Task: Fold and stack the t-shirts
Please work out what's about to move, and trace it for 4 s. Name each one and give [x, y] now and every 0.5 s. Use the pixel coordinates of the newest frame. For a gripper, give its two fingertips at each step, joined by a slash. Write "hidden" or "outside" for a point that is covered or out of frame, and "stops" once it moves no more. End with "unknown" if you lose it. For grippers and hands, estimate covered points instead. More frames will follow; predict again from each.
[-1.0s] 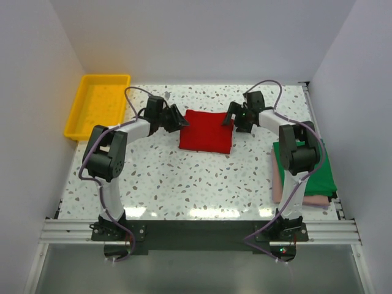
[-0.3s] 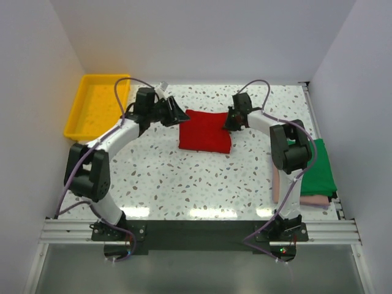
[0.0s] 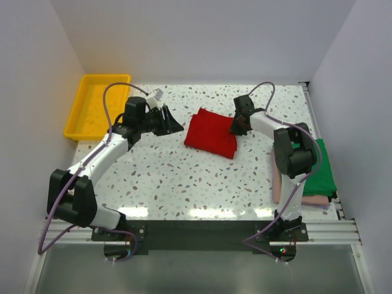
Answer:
red folded t-shirt: [212, 133] [237, 128] [261, 123] [287, 121] [300, 120] [304, 132] [307, 160] stops
robot's left gripper: [177, 129]/[183, 128] [176, 141]/[181, 140] [176, 142]/[182, 141] [177, 142]/[182, 142] [177, 144]/[183, 143] [177, 145]/[182, 144] [179, 145]/[184, 144] [170, 140]/[177, 140] [149, 135]/[158, 135]
robot's right gripper: [234, 133]/[234, 133] [256, 131]/[256, 131] [282, 113]/[282, 113] [302, 103]/[302, 103] [316, 103]/[316, 103] [322, 118]/[322, 118] [306, 156]/[323, 175] [267, 145]/[285, 157] [237, 149]/[256, 152]

